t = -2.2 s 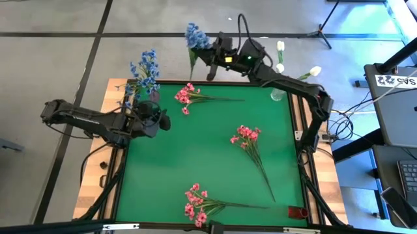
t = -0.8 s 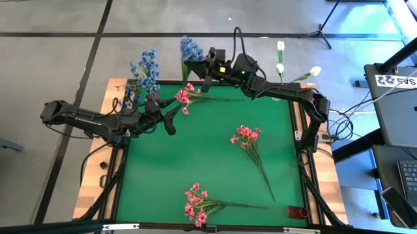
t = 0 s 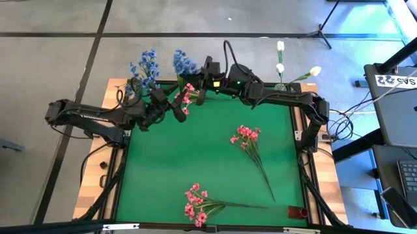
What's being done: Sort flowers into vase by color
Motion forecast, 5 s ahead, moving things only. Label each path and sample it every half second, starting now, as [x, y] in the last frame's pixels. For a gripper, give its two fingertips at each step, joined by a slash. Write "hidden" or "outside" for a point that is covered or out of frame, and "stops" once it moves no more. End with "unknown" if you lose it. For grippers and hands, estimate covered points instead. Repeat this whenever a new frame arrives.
dense blue flower bunch: [184, 70] [182, 78] [184, 86] [186, 94] [183, 93] [178, 87] [170, 81] [163, 75] [159, 72] [156, 71] [154, 73]
robot's left gripper: [181, 83]/[187, 89] [183, 83]/[189, 89] [183, 89]/[184, 90] [189, 100]/[189, 100] [177, 81]/[177, 81] [177, 83]/[177, 83] [167, 79]/[167, 79] [161, 71]/[161, 72] [158, 71]/[158, 71] [155, 73]/[155, 73] [155, 75]/[156, 75]
robot's right gripper: [180, 73]/[180, 73] [179, 81]/[179, 81] [178, 90]/[178, 86] [197, 95]/[197, 85] [225, 101]/[227, 91] [223, 98]/[226, 89] [217, 112]/[219, 102] [220, 123]/[221, 115] stops

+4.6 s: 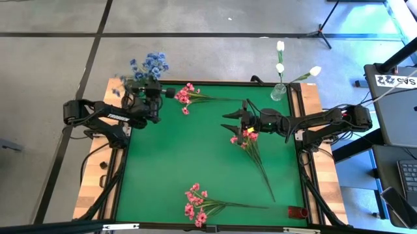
dense blue flower bunch: [155, 71] [154, 74] [153, 77] [152, 81] [152, 81] [152, 81] [152, 81] [153, 82] [155, 86] [151, 87] [147, 86]
robot's left gripper: [155, 73]/[155, 73] [156, 76]/[157, 76] [151, 79]/[155, 79] [150, 82]/[154, 82] [149, 82]/[154, 82] [148, 82]/[155, 82] [148, 82]/[155, 82] [149, 82]/[156, 83] [154, 87]/[160, 89] [148, 88]/[155, 88] [142, 85]/[149, 85]

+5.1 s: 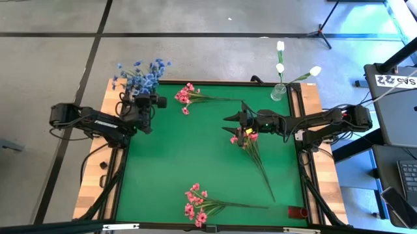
robot's left gripper: [143, 85]/[150, 86] [145, 86]/[151, 86] [145, 88]/[152, 89] [146, 93]/[153, 93] [146, 94]/[153, 95] [144, 93]/[151, 94] [145, 96]/[152, 98] [144, 95]/[151, 97] [146, 99]/[152, 101] [151, 106]/[157, 109] [162, 123]/[166, 128]

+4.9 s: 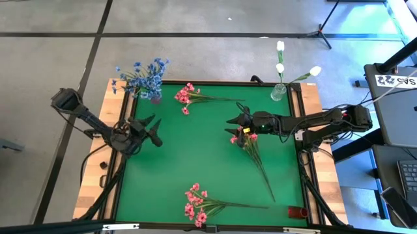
pink flower bunch: [252, 151] [252, 151] [252, 151] [252, 151] [239, 153] [226, 156] [213, 158] [234, 172] [257, 186] [287, 194] [308, 200]
robot's left gripper: [156, 115]/[161, 119] [171, 144]/[171, 148] [171, 144]/[171, 147] [170, 146]/[171, 147] [170, 145]/[171, 147] [170, 145]/[171, 147] [170, 145]/[169, 148] [181, 140]/[179, 145] [189, 141]/[187, 145] [202, 142]/[202, 146] [205, 139]/[204, 143]
robot's right gripper: [224, 129]/[226, 122] [238, 134]/[243, 130] [251, 159]/[258, 156] [250, 161]/[260, 156] [252, 160]/[255, 158] [233, 161]/[233, 160] [221, 163]/[221, 162] [247, 182]/[247, 182] [275, 190]/[275, 189] [287, 198]/[287, 198] [308, 204]/[308, 204]

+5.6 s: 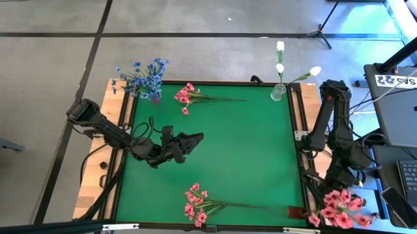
pink flower bunch: [334, 209] [331, 213] [326, 211] [321, 205] [318, 203] [315, 202] [307, 195] [303, 192] stops
robot's left gripper: [203, 134]/[203, 137] [203, 134]/[203, 136] [203, 133]/[202, 134] [202, 133]/[202, 134] [203, 134]/[204, 136] [211, 132]/[213, 134] [218, 120]/[221, 120] [223, 111]/[228, 114] [222, 98]/[226, 103] [209, 95]/[212, 101] [195, 100]/[198, 105]
robot's right gripper: [324, 212]/[324, 212] [326, 210]/[326, 210] [320, 212]/[319, 211] [317, 210]/[309, 205] [322, 195]/[310, 187] [312, 162]/[305, 152] [297, 131]/[294, 122] [297, 122]/[295, 113] stops

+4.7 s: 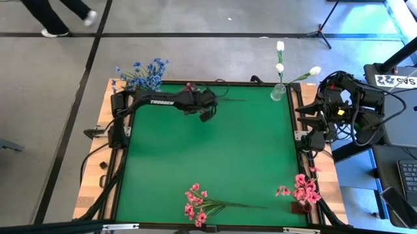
pink flower bunch: [198, 98] [198, 98] [205, 110] [212, 122] [219, 130] [226, 137] [231, 143] [231, 143] [231, 143] [231, 143] [226, 136]
robot's left gripper: [202, 97]/[205, 103] [194, 98]/[196, 104] [193, 98]/[194, 99] [206, 116]/[206, 116] [226, 142]/[227, 144] [231, 142]/[234, 149] [237, 147]/[241, 154] [237, 163]/[240, 170] [214, 165]/[218, 172] [206, 158]/[210, 165] [204, 159]/[208, 166]
robot's right gripper: [297, 120]/[295, 111] [297, 120]/[295, 111] [297, 120]/[295, 112] [297, 120]/[295, 112] [297, 121]/[295, 111] [289, 137]/[289, 128] [283, 138]/[286, 129] [252, 146]/[255, 138] [231, 147]/[233, 136] [231, 148]/[232, 142] [230, 144]/[230, 142]

